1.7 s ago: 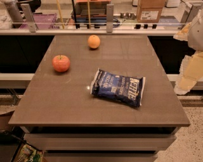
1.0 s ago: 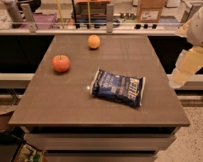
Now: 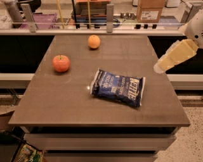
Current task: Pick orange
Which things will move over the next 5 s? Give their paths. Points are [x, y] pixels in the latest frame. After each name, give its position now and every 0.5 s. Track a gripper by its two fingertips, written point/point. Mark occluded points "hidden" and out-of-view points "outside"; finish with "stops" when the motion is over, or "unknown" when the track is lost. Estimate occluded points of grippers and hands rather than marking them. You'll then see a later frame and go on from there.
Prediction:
robot gripper: [156, 70]/[179, 29] [140, 64]/[167, 28] [125, 58]/[154, 27] [119, 56]/[148, 27] [114, 53]/[141, 26] [109, 50]/[134, 25] [104, 47]/[127, 24] [97, 47]/[118, 26] [91, 47]/[112, 27] [87, 47]/[107, 29] [88, 47]/[108, 31]

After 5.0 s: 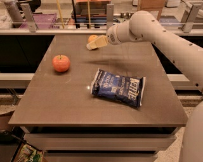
robot gripper: [88, 47]/[108, 31] [88, 46]/[107, 30] [86, 45]/[104, 30] [85, 46]/[101, 31] [84, 47]/[100, 33] [85, 46]/[95, 35] [86, 44]/[91, 38] stops

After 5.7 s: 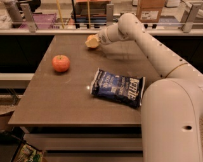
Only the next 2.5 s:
orange: [93, 41] [92, 36] [92, 33] [93, 31] [94, 28] [96, 23]
robot gripper: [86, 44]/[90, 38] [85, 39]/[89, 33] [85, 36]/[89, 30] [85, 34]/[89, 28] [87, 31]/[91, 24] [88, 27]/[93, 20]

